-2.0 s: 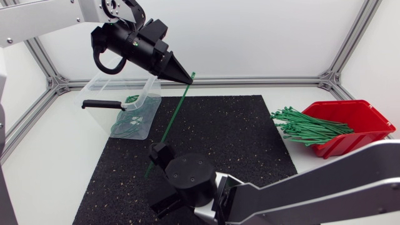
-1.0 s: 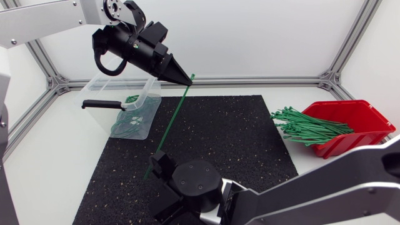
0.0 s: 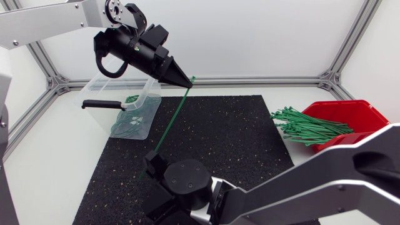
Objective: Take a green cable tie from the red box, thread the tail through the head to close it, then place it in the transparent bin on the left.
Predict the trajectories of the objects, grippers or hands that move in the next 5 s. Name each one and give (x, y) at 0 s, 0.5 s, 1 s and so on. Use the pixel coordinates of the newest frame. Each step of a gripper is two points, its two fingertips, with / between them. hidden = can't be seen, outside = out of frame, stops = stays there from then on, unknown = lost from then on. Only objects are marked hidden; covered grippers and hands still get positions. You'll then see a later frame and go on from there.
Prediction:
green cable tie: (168, 128) (169, 129) (169, 129) (170, 130) (170, 131) (169, 133) (170, 132) (172, 130) (178, 129) (183, 132) (185, 138)
robot's left gripper: (192, 88)/(192, 88) (192, 89)/(192, 89) (192, 89)/(192, 89) (192, 89)/(192, 89) (193, 90)/(193, 90) (193, 90)/(193, 90) (194, 91)/(194, 91) (187, 90)/(187, 90) (185, 93)/(185, 93) (186, 97)/(186, 97) (184, 102)/(184, 102)
robot's right gripper: (149, 163)/(144, 157) (149, 164)/(145, 159) (147, 166)/(143, 161) (149, 166)/(144, 161) (148, 167)/(144, 163) (144, 168)/(143, 167) (141, 160)/(141, 160) (144, 154)/(144, 154) (162, 152)/(162, 152) (176, 152)/(176, 152) (173, 172)/(173, 172)

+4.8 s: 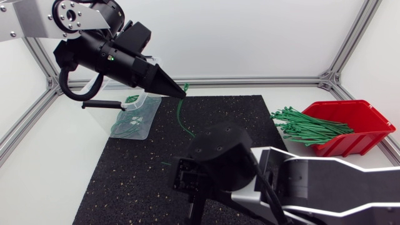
green cable tie: (185, 136) (184, 141) (183, 145) (180, 142) (176, 138) (180, 141) (184, 146) (185, 153) (180, 155) (172, 158) (176, 155)
robot's left gripper: (185, 99)/(185, 99) (183, 100)/(183, 100) (181, 106)/(181, 106) (174, 105)/(174, 105) (172, 100)/(172, 100) (172, 112)/(172, 112) (174, 115)/(174, 115) (175, 118)/(175, 118) (175, 118)/(175, 118) (174, 122)/(174, 122) (175, 127)/(175, 127)
robot's right gripper: (175, 167)/(175, 167) (173, 175)/(173, 175) (172, 178)/(172, 178) (174, 171)/(174, 171) (172, 161)/(172, 161) (168, 159)/(168, 159) (184, 150)/(184, 150) (182, 172)/(182, 172) (167, 168)/(167, 168) (154, 163)/(154, 163) (161, 153)/(161, 153)

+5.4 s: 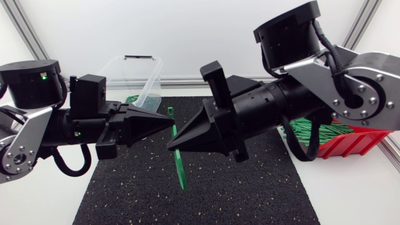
green cable tie: (177, 152) (177, 152) (179, 159) (180, 160) (180, 159) (180, 158) (181, 157) (181, 157) (182, 161) (184, 163) (186, 164)
robot's left gripper: (174, 123)/(174, 123) (175, 128)/(175, 128) (179, 136)/(179, 136) (182, 138)/(182, 138) (179, 133)/(179, 133) (180, 131)/(180, 131) (180, 130)/(180, 130) (181, 131)/(181, 131) (182, 133)/(182, 133) (184, 141)/(184, 141) (186, 144)/(186, 144)
robot's right gripper: (164, 148)/(164, 148) (162, 142)/(162, 142) (163, 148)/(163, 148) (163, 145)/(163, 145) (162, 148)/(162, 148) (161, 147)/(161, 147) (163, 144)/(163, 144) (163, 143)/(163, 143) (163, 142)/(163, 142) (162, 143)/(162, 143) (166, 136)/(166, 136)

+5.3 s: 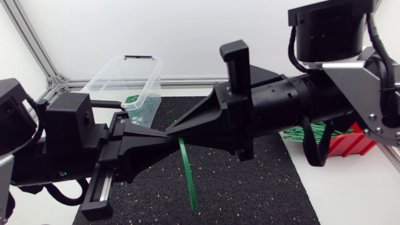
green cable tie: (187, 165) (183, 163) (183, 163) (185, 165) (186, 165) (190, 166) (191, 161) (186, 161) (182, 158) (165, 106) (126, 58)
robot's left gripper: (185, 144)/(185, 144) (181, 139)/(181, 139) (185, 144)/(185, 144) (185, 144)/(185, 144) (186, 145)/(186, 145) (188, 148)/(188, 148) (188, 147)/(188, 147) (185, 148)/(185, 148) (181, 139)/(181, 139) (159, 89)/(159, 89) (118, 51)/(118, 51)
robot's right gripper: (163, 131)/(166, 137) (166, 123)/(174, 138) (178, 114)/(183, 127) (173, 115)/(178, 124) (171, 122)/(172, 126) (171, 125)/(171, 125) (168, 122)/(168, 122) (168, 116)/(169, 118) (195, 86)/(200, 98) (220, 87)/(226, 96) (236, 83)/(243, 91)

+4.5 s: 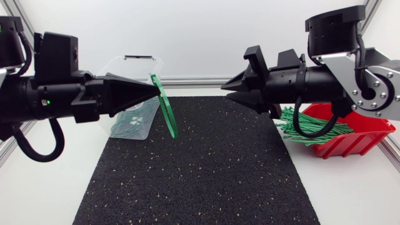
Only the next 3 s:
green cable tie: (165, 106) (126, 58) (127, 88) (127, 110) (127, 116) stops
robot's left gripper: (159, 89)/(159, 89) (118, 51)/(118, 51) (112, 60)/(113, 61) (99, 58)/(121, 67) (55, 37)/(90, 50) (33, 64)/(73, 74) (23, 93)/(66, 97)
robot's right gripper: (220, 87)/(226, 96) (236, 83)/(243, 91) (248, 84)/(257, 89) (270, 76)/(280, 79) (313, 75)/(328, 78) (332, 88)/(361, 90) (330, 108)/(368, 109)

